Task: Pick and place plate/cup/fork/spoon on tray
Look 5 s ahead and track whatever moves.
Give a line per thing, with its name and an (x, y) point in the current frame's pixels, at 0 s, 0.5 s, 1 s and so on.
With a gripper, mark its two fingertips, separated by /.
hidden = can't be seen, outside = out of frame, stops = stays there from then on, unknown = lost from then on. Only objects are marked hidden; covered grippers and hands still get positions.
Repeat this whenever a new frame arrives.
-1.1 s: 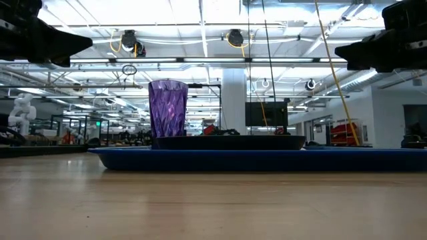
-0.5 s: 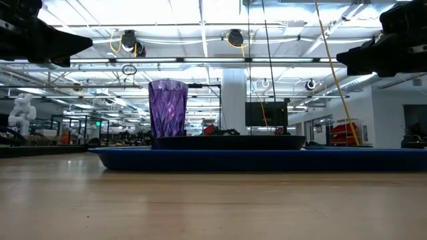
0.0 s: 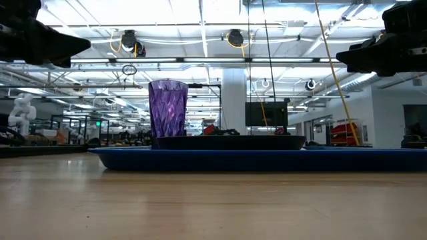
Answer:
robot's left gripper: (89, 42)/(89, 42) (95, 47)/(95, 47) (100, 62)/(100, 62) (104, 67)/(103, 67) (106, 62)/(106, 62) (111, 68)/(111, 68) stops

